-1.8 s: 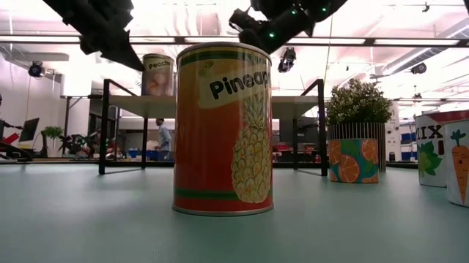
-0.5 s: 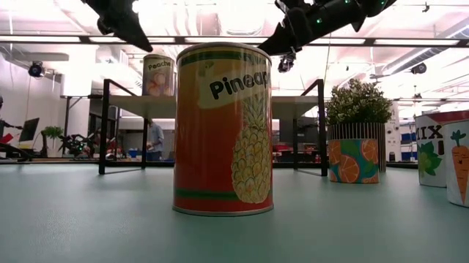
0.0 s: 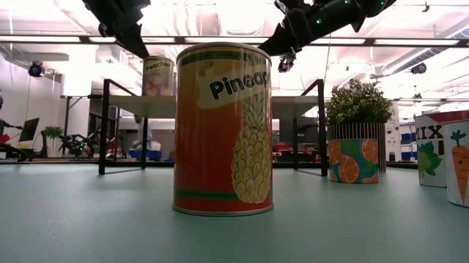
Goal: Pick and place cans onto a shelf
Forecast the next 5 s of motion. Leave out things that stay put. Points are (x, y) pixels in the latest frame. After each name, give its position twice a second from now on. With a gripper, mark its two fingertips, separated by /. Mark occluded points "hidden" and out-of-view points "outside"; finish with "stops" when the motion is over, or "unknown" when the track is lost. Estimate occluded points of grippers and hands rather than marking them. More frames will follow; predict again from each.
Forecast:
robot's left gripper: (149, 62)/(149, 62) (157, 53)/(157, 53) (159, 65)/(159, 65) (155, 63)/(155, 63) (161, 51)/(161, 51) (162, 63)/(162, 63) (162, 61)/(162, 61) (171, 32)/(171, 32) outside outside outside
robot's right gripper: (253, 49)/(253, 49) (253, 49)/(253, 49) (253, 50)/(253, 50) (253, 50)/(253, 50) (254, 51)/(254, 51) (254, 52)/(254, 52) (254, 52)/(254, 52) (256, 55)/(256, 55) (264, 1)/(264, 1) (329, 8)/(329, 8) (365, 86)/(364, 86)

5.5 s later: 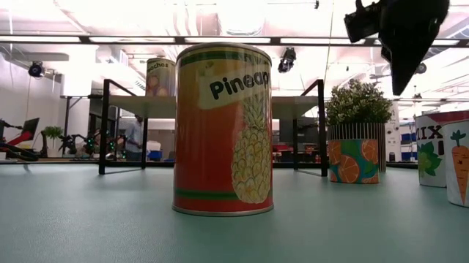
red pineapple can: (223, 129) (223, 129) (223, 129) (223, 129) (223, 129) (223, 128) (217, 130) (215, 96) (215, 73) (215, 56) (222, 71)
robot's right gripper: (400, 88)/(399, 92) (308, 39)/(307, 58) outside/(257, 17) (237, 28)/(229, 58) (259, 33)/(235, 77) (249, 30)/(222, 82) (236, 80)/(212, 120) (229, 68)/(214, 107) outside/(207, 9) (212, 40)/(222, 54) (216, 56)/(226, 68)

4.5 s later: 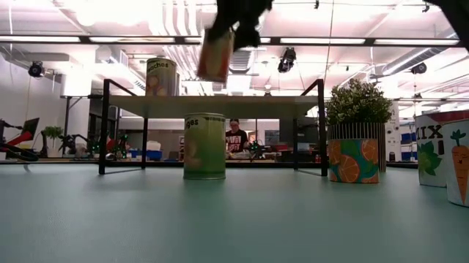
red pineapple can: (215, 56) (222, 71) (222, 80) (219, 80) (215, 81) stops
robot's left gripper: outside outside outside outside outside outside outside (158, 51)/(158, 51) (163, 58)/(163, 58) (162, 65)/(162, 65) (165, 53)/(165, 53)
robot's right gripper: (212, 40)/(222, 54) (216, 56)/(226, 68) (213, 48)/(223, 62) (222, 57)/(224, 59) (215, 68)/(215, 68) (213, 57)/(213, 57) outside outside (259, 1)/(259, 1) stops

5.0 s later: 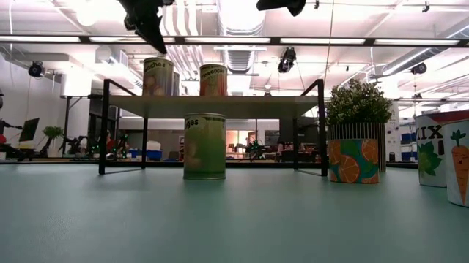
short orange-patterned can: (353, 161) (353, 161) (353, 161) (353, 161) (353, 161) (353, 161) (352, 152) (319, 97) (266, 31) (254, 69) (255, 82)
robot's left gripper: (165, 53)/(165, 53) (172, 32)/(172, 32) outside outside outside outside outside outside outside stops
robot's right gripper: (259, 2)/(259, 2) (270, 11)/(270, 11) (317, 43)/(317, 43) (349, 116)/(349, 116) (349, 115)/(344, 120) (362, 134)/(352, 135) (364, 156)/(354, 153) (334, 93)/(328, 107) (269, 13)/(270, 33) (254, 72)/(257, 77) (259, 80)/(262, 84)

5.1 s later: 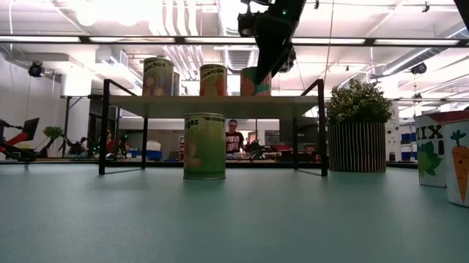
red pineapple can: (213, 83) (213, 83) (213, 83) (213, 83) (212, 82) (203, 80) (199, 80) stops
robot's left gripper: outside outside outside outside outside outside outside (200, 9)/(200, 9) (209, 57)/(209, 57) (208, 63)/(208, 63) (211, 54)/(211, 54)
robot's right gripper: (259, 80)/(262, 84) (250, 50)/(254, 58) (226, 43)/(229, 48) (231, 60)/(231, 60) (228, 70)/(228, 70) (219, 65)/(219, 65) (236, 14)/(236, 14) outside outside stops

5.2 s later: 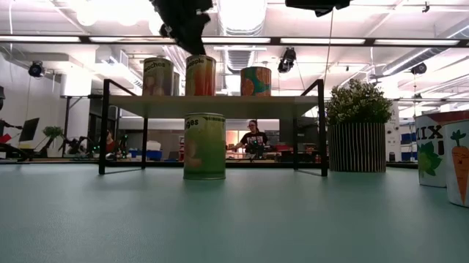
red pineapple can: (200, 77) (196, 75) (193, 73) (185, 72) (182, 72) (169, 72) (156, 72) (143, 71) stops
robot's left gripper: (205, 62)/(205, 62) (208, 64)/(208, 64) (196, 63)/(196, 63) (198, 53)/(198, 53) (193, 60)/(193, 60) (178, 58)/(178, 58) (168, 57)/(168, 57) (154, 57)/(154, 57) (158, 47)/(158, 47) (162, 39)/(162, 39) (171, 38)/(171, 38)

